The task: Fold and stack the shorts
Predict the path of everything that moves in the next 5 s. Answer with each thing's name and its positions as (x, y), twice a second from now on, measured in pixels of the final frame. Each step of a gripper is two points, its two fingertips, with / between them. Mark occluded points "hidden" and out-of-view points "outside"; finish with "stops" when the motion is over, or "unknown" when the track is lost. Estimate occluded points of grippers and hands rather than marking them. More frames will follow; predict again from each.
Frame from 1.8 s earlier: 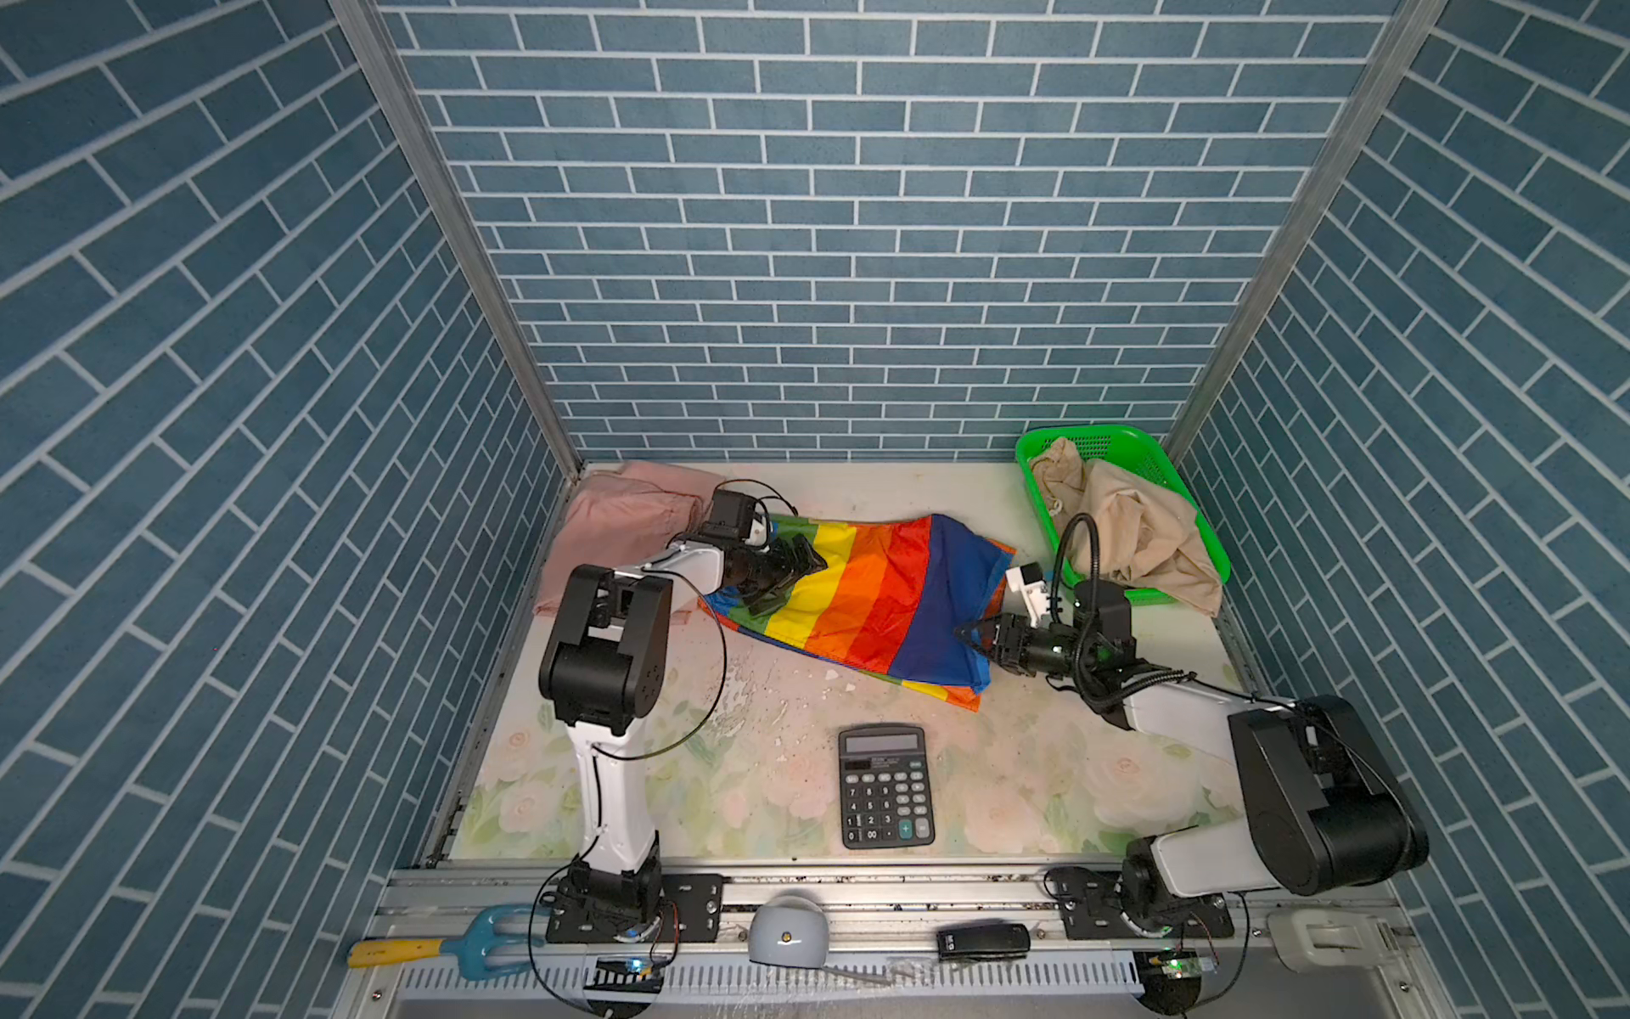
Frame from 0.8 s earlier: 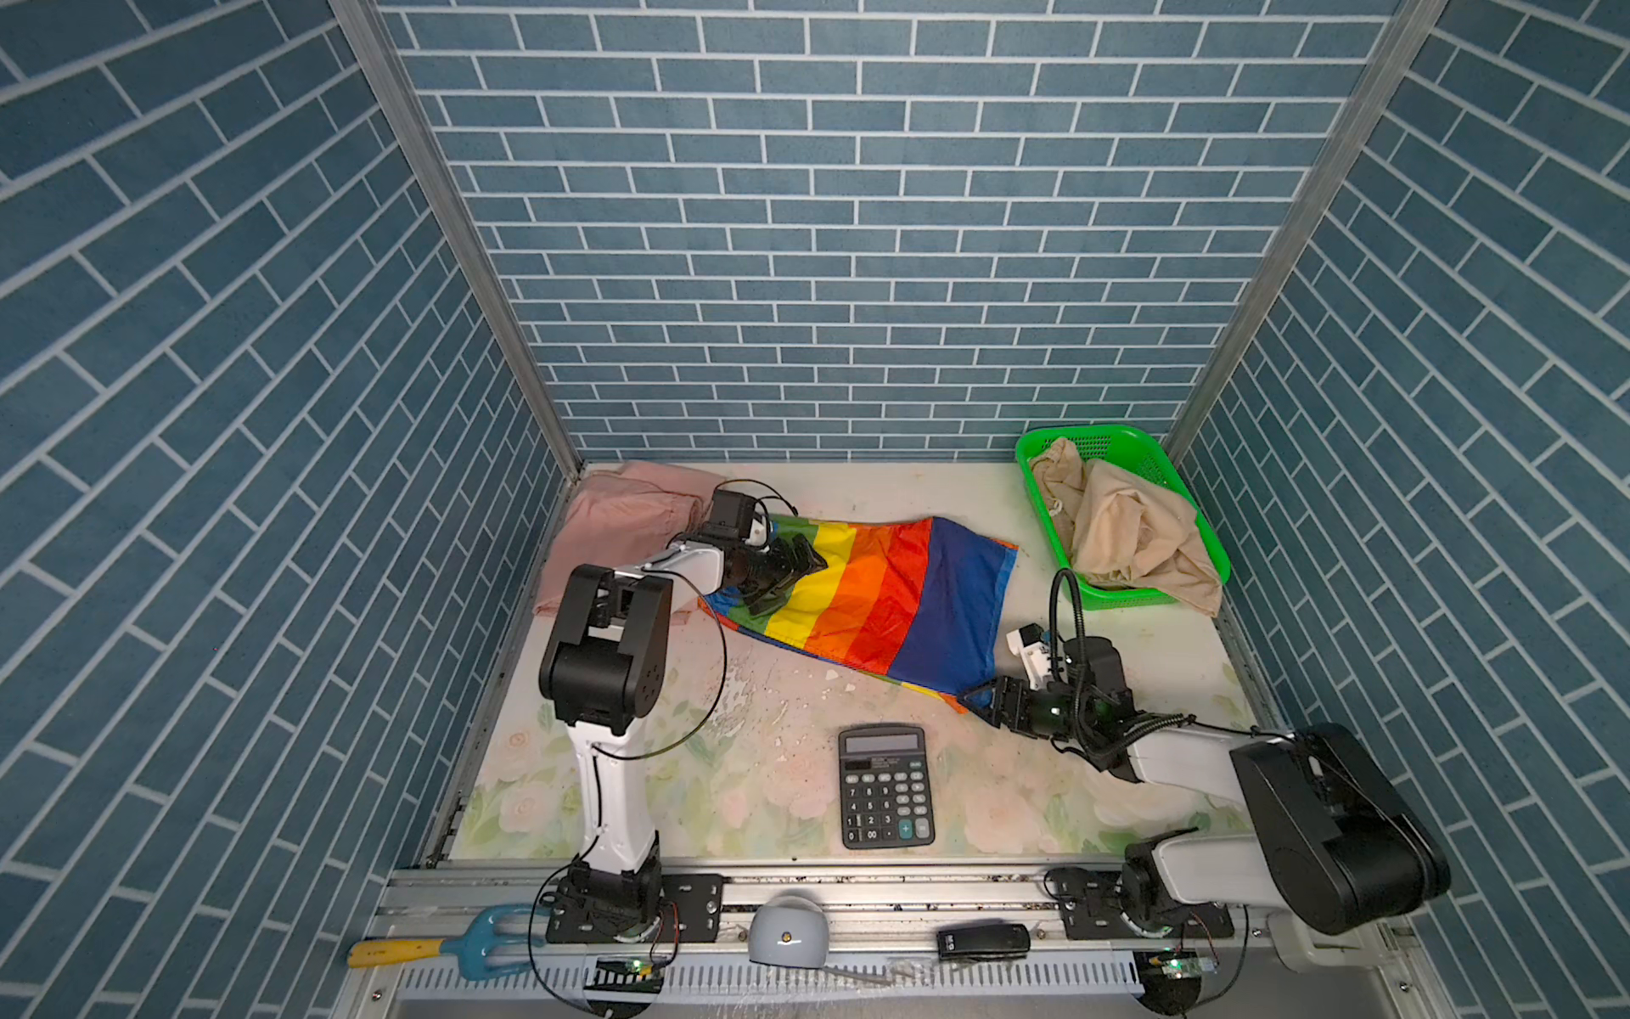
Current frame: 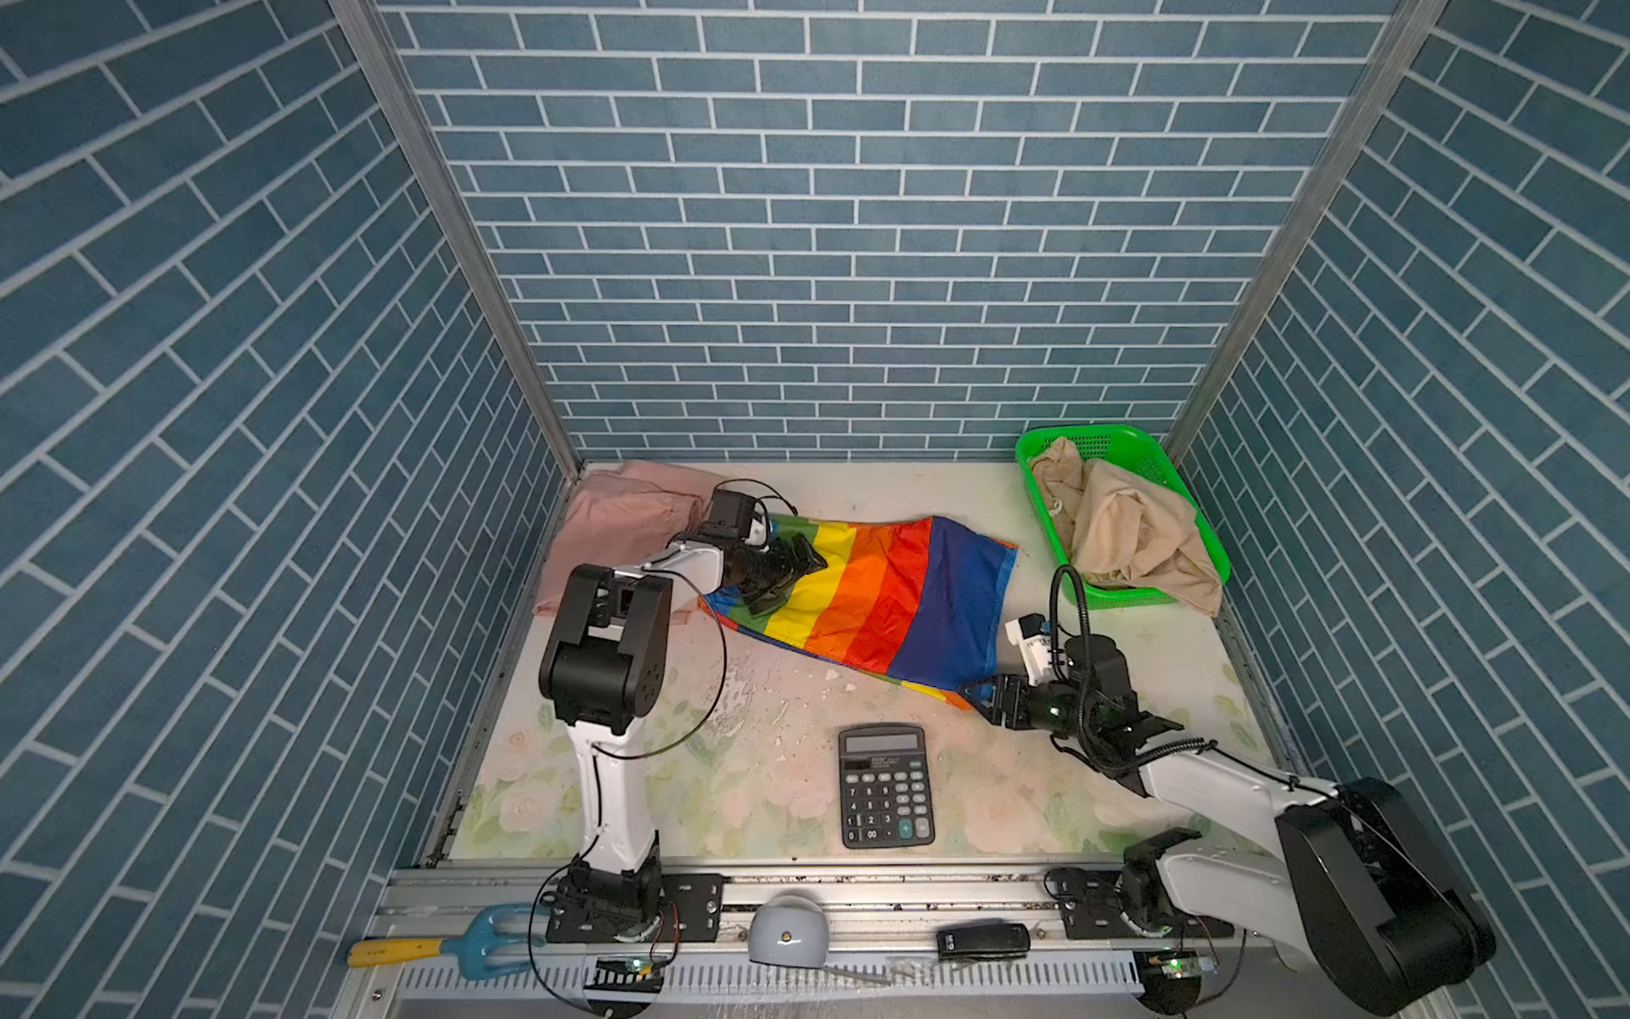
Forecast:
robot's right gripper: (959, 689)/(978, 690) (933, 702)/(949, 700) (943, 677)/(948, 676) (956, 691)/(961, 689) (930, 688)/(952, 688) (922, 646)/(938, 662) (943, 628)/(959, 643) (911, 659)/(925, 672) (894, 669)/(898, 674) (933, 680)/(934, 685) (957, 653)/(969, 670)

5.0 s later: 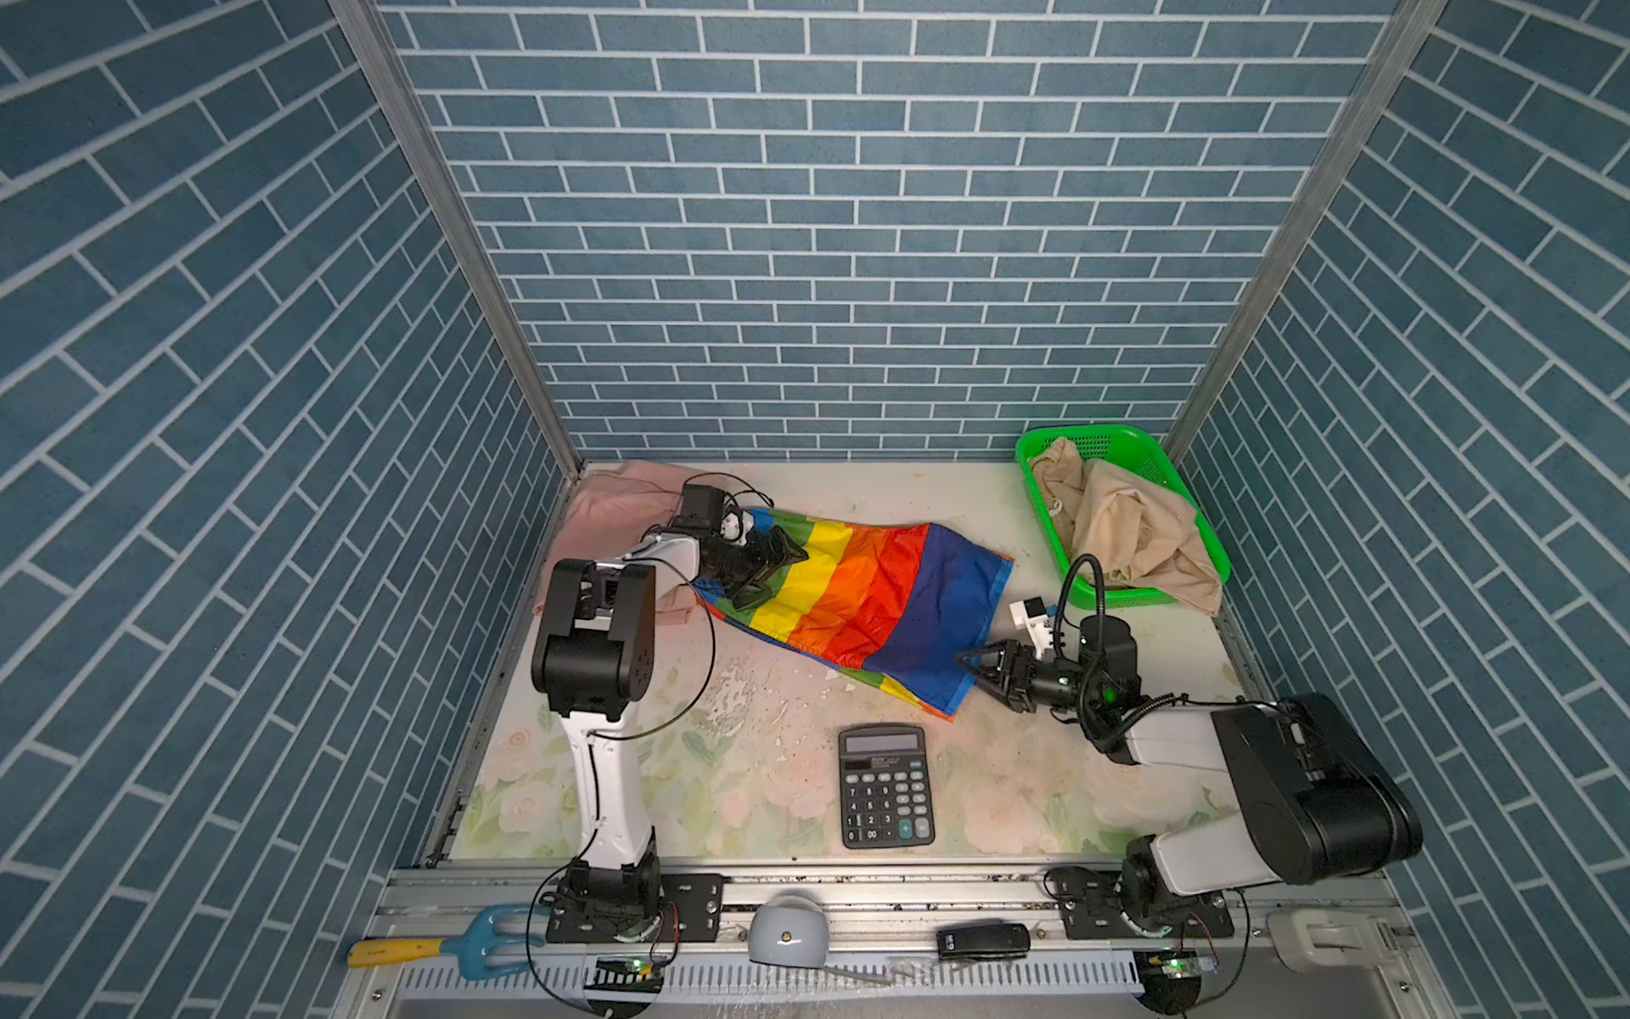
rainbow striped shorts: (866, 599) (866, 599) (864, 597) (858, 579) (862, 566) stops
robot's left gripper: (770, 591)/(805, 558) (770, 591)/(805, 558) (769, 591)/(804, 559) (758, 593)/(793, 562) (776, 601)/(813, 570) (772, 602)/(810, 568) (770, 603)/(805, 569) (735, 564)/(785, 543) (686, 596)/(741, 583) (707, 587)/(760, 576) (737, 579)/(762, 577)
robot's right gripper: (957, 658)/(967, 675) (975, 616)/(997, 640) (981, 589)/(990, 599) (985, 551)/(985, 551) (977, 511)/(1004, 518) (893, 590)/(925, 606) (902, 621)/(930, 641) (954, 583)/(994, 597) (947, 582)/(989, 593) (957, 592)/(999, 604) (958, 591)/(1000, 603)

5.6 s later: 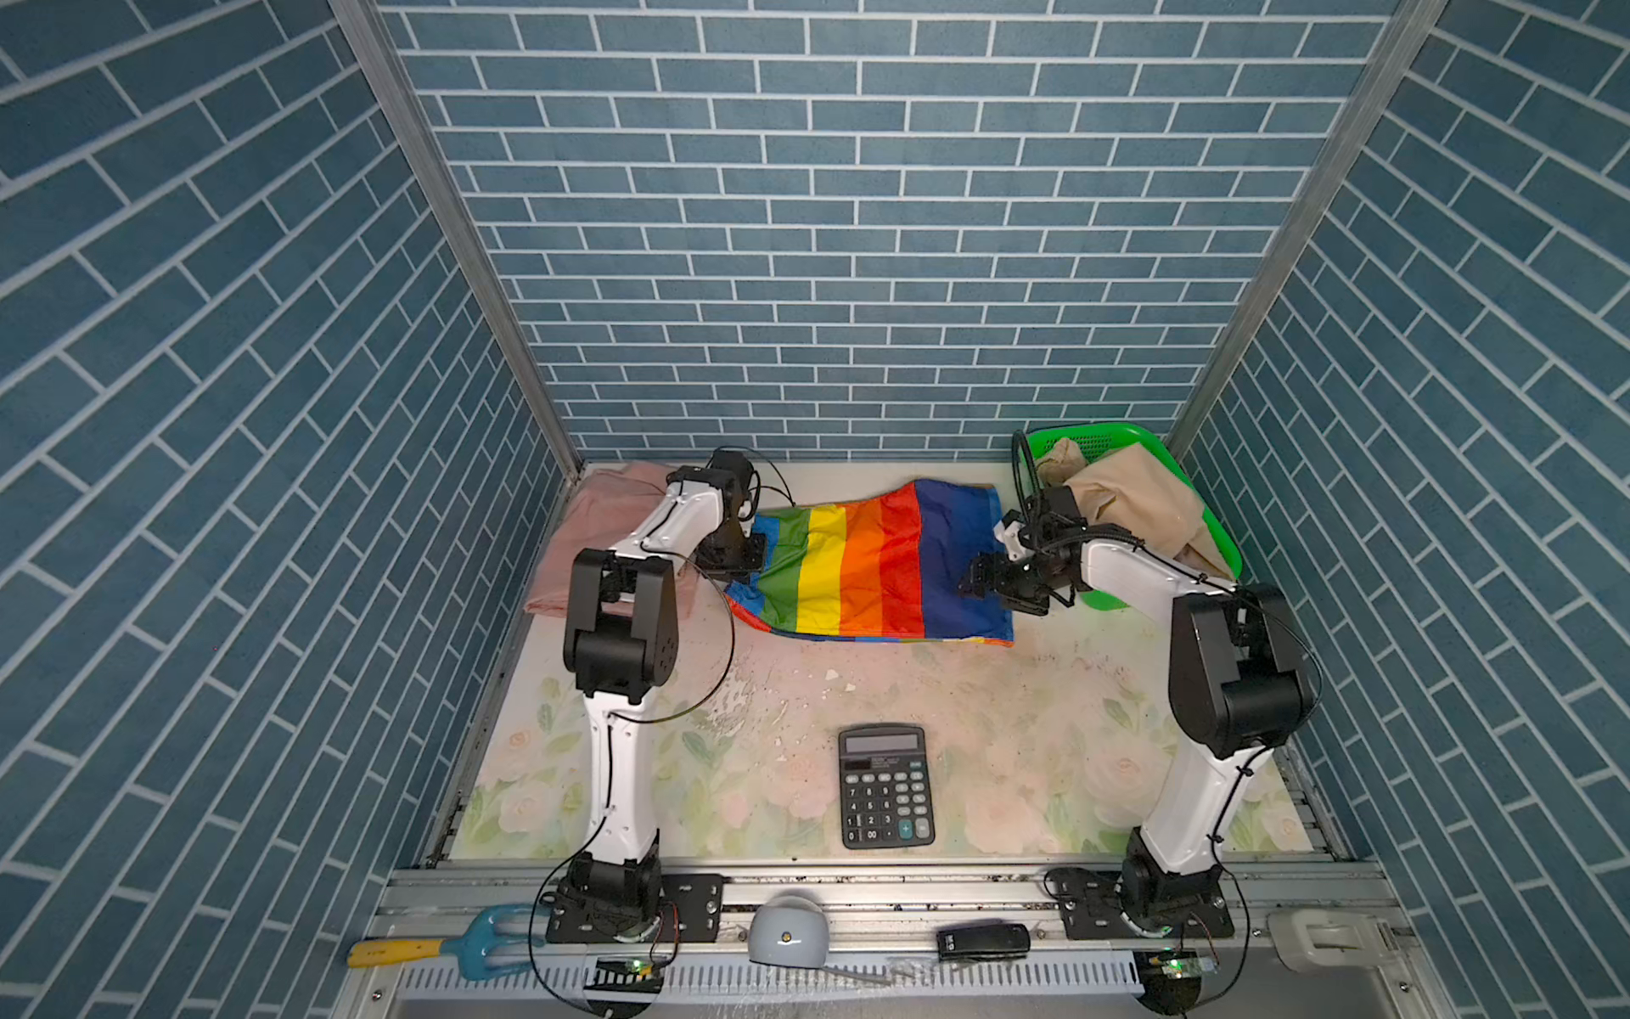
robot's left gripper: (743, 582)/(749, 582) (748, 562)/(754, 563) (751, 561)/(757, 561) (747, 562)/(752, 563) (732, 550)/(738, 551) (721, 545)/(726, 547) (769, 540)/(775, 541) (835, 542)/(840, 540) (885, 543)/(890, 541) (902, 571)/(924, 560) (854, 501)/(900, 481)
robot's right gripper: (957, 590)/(999, 603) (849, 523)/(878, 547) (816, 503)/(836, 533) (827, 477)/(847, 507) (872, 514)/(897, 547) (937, 556)/(975, 571) (929, 586)/(952, 591) (917, 585)/(935, 588) (908, 581)/(924, 585) (908, 577)/(926, 585) (920, 565)/(960, 580)

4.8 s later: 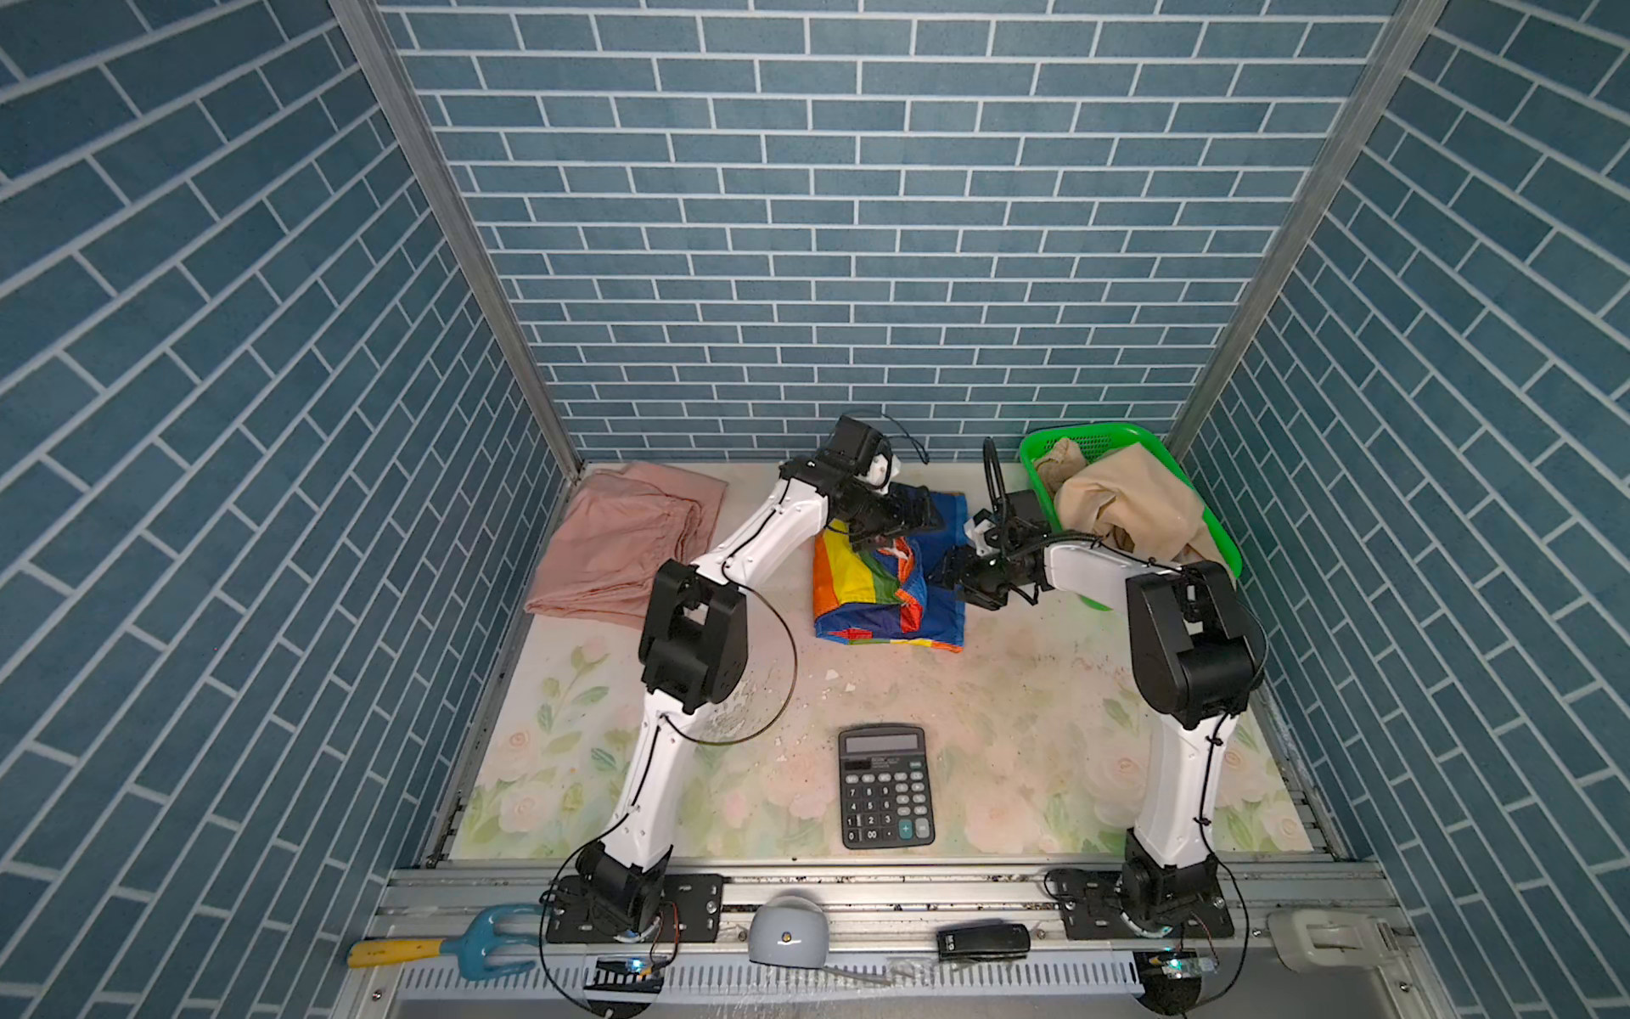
robot's left gripper: (894, 541)/(942, 524) (822, 546)/(859, 515) (823, 559)/(856, 527) (867, 547)/(901, 517) (884, 602)/(923, 576) (881, 604)/(921, 582) (871, 576)/(912, 552) (861, 601)/(902, 577) (840, 541)/(891, 534) (833, 568)/(880, 569) (861, 581)/(863, 581)
robot's right gripper: (924, 580)/(952, 595) (874, 532)/(924, 533) (885, 550)/(928, 538) (929, 557)/(968, 555) (956, 562)/(993, 569) (973, 554)/(1018, 563) (922, 572)/(971, 573) (958, 625)/(1010, 625) (961, 616)/(1016, 618) (972, 595)/(1026, 601) (975, 595)/(1029, 601)

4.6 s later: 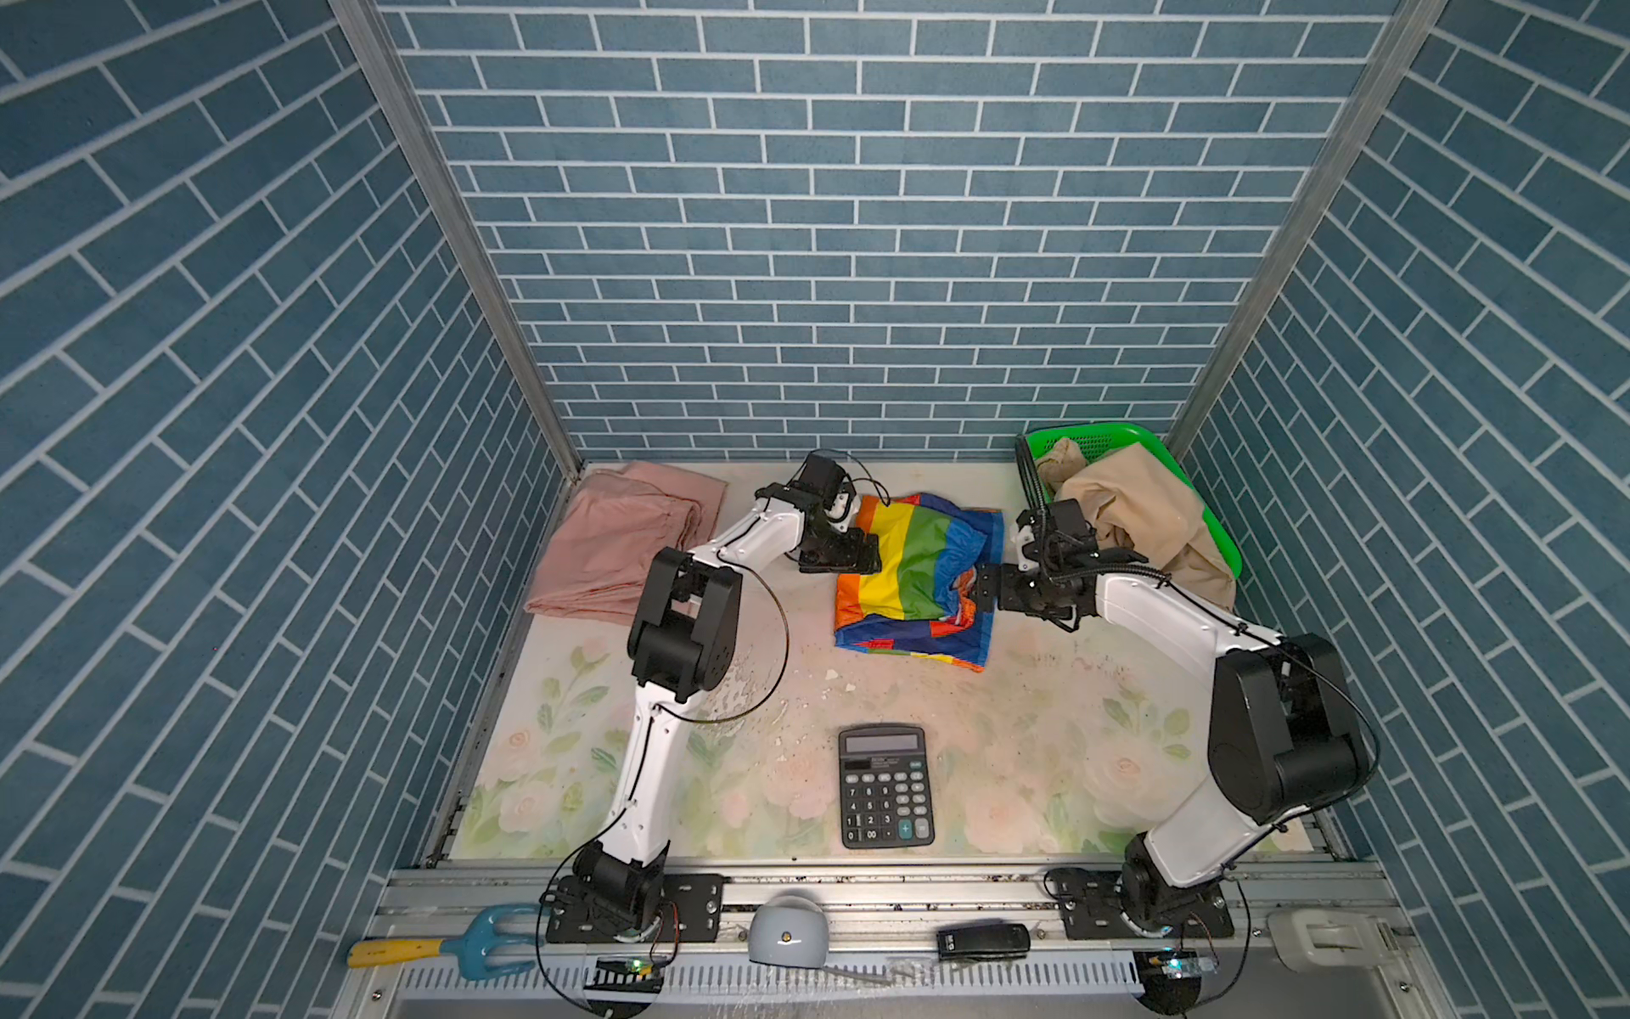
rainbow striped shorts: (917, 581) (919, 581) (846, 568) (750, 543) (675, 525) (664, 530) (660, 535) (636, 541) (621, 543) stops
robot's left gripper: (836, 568)/(880, 569) (860, 582)/(862, 582) (771, 524)/(773, 524) (700, 490)/(702, 491) (656, 471)/(657, 473) (617, 490)/(619, 491) (581, 504)/(582, 505) (555, 531)/(557, 532) (560, 472)/(625, 483) (827, 426)/(879, 466) (875, 481)/(923, 524)
robot's right gripper: (973, 595)/(1027, 601) (975, 595)/(1029, 602) (952, 578)/(1005, 583) (905, 565)/(955, 567) (898, 562)/(948, 564) (893, 561)/(942, 562) (889, 568)/(938, 570) (890, 580)/(941, 581) (971, 506)/(1029, 512) (1080, 495)/(1134, 519) (1082, 477)/(1083, 478)

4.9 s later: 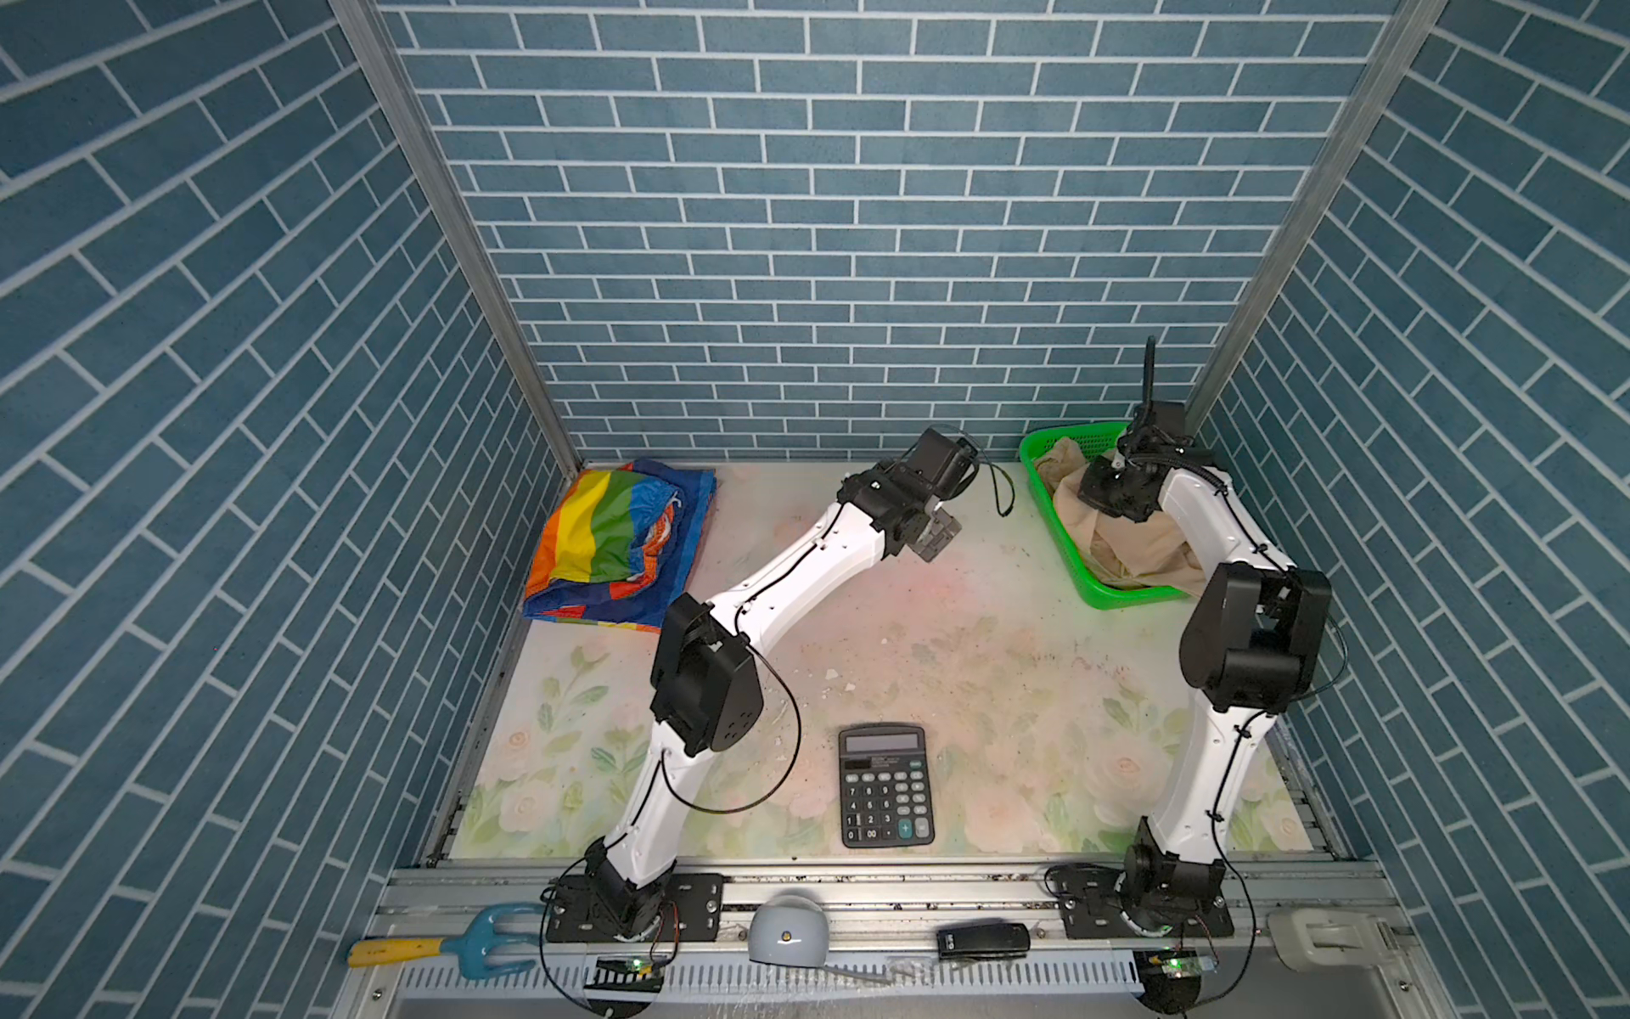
beige drawstring shorts: (1133, 522) (1064, 462) (1003, 548) (975, 656) (975, 664) (978, 667) (980, 667) (938, 635) (920, 621) stops
robot's left gripper: (884, 482)/(930, 526) (817, 455)/(879, 484) (749, 469)/(817, 481) (756, 532)/(818, 541) (827, 625)/(880, 643) (840, 667)/(881, 687) (867, 692)/(873, 695) (791, 550)/(794, 551) (750, 522)/(752, 523) stops
robot's right gripper: (1080, 495)/(1086, 498) (1011, 301)/(1012, 301) (1107, 272)/(1108, 272) (1012, 476)/(1020, 479) (1008, 495)/(1052, 507) (1008, 515)/(1054, 529) (1007, 516)/(1052, 529) (1011, 528)/(1058, 541) (999, 539)/(1040, 553) (979, 516)/(1010, 530) (986, 512)/(990, 515)

